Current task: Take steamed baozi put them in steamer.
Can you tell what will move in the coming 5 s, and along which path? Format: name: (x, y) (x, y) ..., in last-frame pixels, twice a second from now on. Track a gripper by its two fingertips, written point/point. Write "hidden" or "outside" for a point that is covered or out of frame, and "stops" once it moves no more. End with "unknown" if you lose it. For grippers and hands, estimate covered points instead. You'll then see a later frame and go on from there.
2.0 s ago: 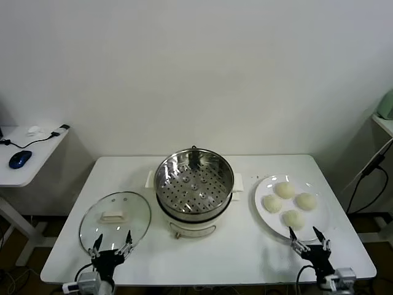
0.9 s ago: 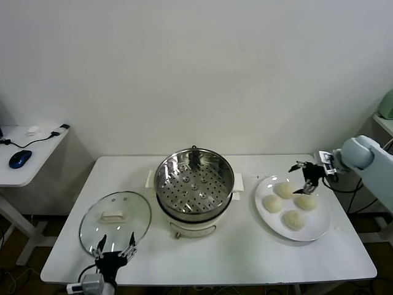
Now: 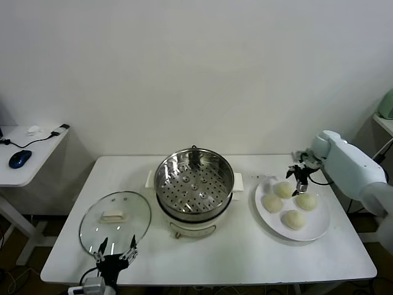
white baozi: (284, 190) (284, 190) (278, 163) (223, 148) (200, 165) (192, 167) stops
robot's right gripper: (287, 180)/(292, 198) (288, 184)/(291, 196) (268, 144)/(273, 156) (208, 153)/(222, 162) (189, 159)/(203, 163) (186, 165)/(200, 170) (189, 154)/(210, 163) (252, 151)/(274, 165) (280, 176)/(291, 197) (275, 190)/(280, 209) (272, 196)/(276, 211)

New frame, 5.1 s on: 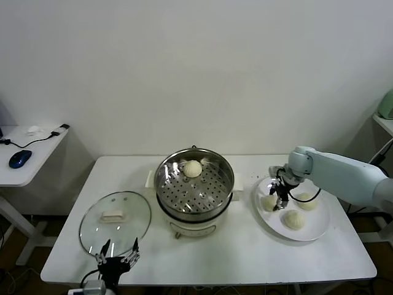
white baozi: (270, 203) (260, 177) (225, 158) (182, 173) (175, 182) (174, 184) stops
white baozi: (294, 219) (294, 219) (294, 219) (294, 219) (294, 219) (294, 219) (294, 219) (294, 219) (292, 214) (288, 200) (284, 187)
robot's left gripper: (110, 240)/(137, 238) (111, 238)/(138, 236) (113, 234)/(139, 232) (113, 235)/(140, 233) (114, 235)/(140, 233) (115, 234)/(142, 233) (116, 233)/(143, 231) (116, 235)/(143, 233) stops
robot's right gripper: (273, 196)/(276, 211) (270, 167)/(274, 182) (209, 147)/(213, 164) (181, 169)/(183, 185) (175, 173)/(177, 193) (194, 163)/(200, 184) (274, 170)/(283, 191) (300, 205)/(308, 228) (298, 210)/(305, 231) (295, 209)/(300, 227) (279, 174)/(287, 192)

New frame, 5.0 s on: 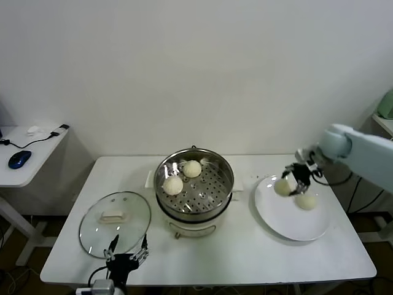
white baozi: (284, 187) (231, 169) (201, 195) (194, 202) (192, 202) stops
white baozi: (306, 202) (306, 202) (306, 202) (306, 202) (306, 202) (306, 202) (306, 202) (306, 202) (306, 201) (283, 175) (242, 162)
robot's left gripper: (119, 235)/(146, 234) (118, 236)/(145, 235) (116, 238)/(143, 237) (116, 238)/(143, 236) (117, 237)/(144, 236) (117, 236)/(144, 235) (114, 239)/(141, 237) (112, 241)/(139, 239) (112, 242)/(140, 240) (115, 239)/(142, 237) (116, 234)/(144, 233)
robot's right gripper: (279, 174)/(287, 192) (219, 157)/(237, 170) (189, 195)/(210, 200) (182, 200)/(202, 205) (194, 179)/(218, 187) (276, 153)/(292, 172) (308, 179)/(317, 199) (310, 190)/(316, 210) (308, 194)/(311, 209) (294, 169)/(297, 183) (234, 151)/(237, 166)

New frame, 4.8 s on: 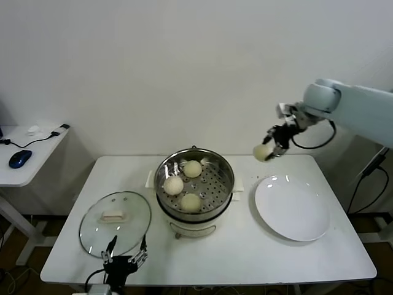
white baozi: (263, 153) (218, 173) (213, 182) (211, 186) stops
robot's left gripper: (117, 236)/(144, 235) (114, 232)/(142, 232) (114, 233)/(142, 232) (113, 232)/(141, 231) (111, 229)/(140, 228) (106, 220)/(134, 220) (90, 216)/(120, 218) (90, 210)/(111, 220) (104, 215)/(114, 227) (107, 205)/(113, 217) (108, 204)/(112, 213)
robot's right gripper: (261, 147)/(264, 162) (218, 166)/(221, 181) (214, 178)/(216, 193) (207, 167)/(210, 187) (221, 121)/(213, 141) (267, 127)/(250, 140) (305, 175)/(284, 180) (306, 201)/(285, 203) (306, 208)/(284, 210) (311, 213)/(289, 213) (309, 211)/(286, 211)

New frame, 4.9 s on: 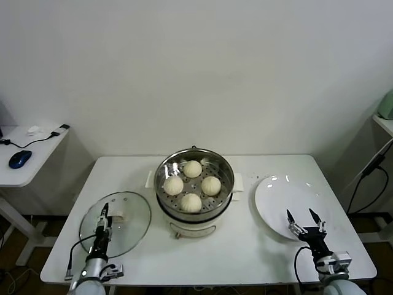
glass lid with white handle: (115, 224) (115, 224) (103, 218) (99, 183) (144, 179) (181, 177) (193, 178) (194, 181) stops
robot's left gripper: (107, 203)/(112, 214) (110, 208)/(111, 211) (100, 201)/(101, 203) (87, 165)/(88, 167) (134, 155)/(135, 157) (174, 155)/(174, 156) (190, 156)/(191, 158) (190, 160)/(190, 162) (187, 162)/(188, 164) (188, 158)/(192, 171) (170, 154)/(190, 169)
robot's right gripper: (309, 211)/(286, 212) (306, 208)/(284, 209) (306, 204)/(283, 205) (308, 209)/(285, 211) (309, 209)/(285, 212) (307, 213)/(284, 215) (311, 214)/(288, 216) (310, 215)/(287, 217) (309, 214)/(286, 216) (311, 212)/(287, 214) (310, 207)/(286, 208)

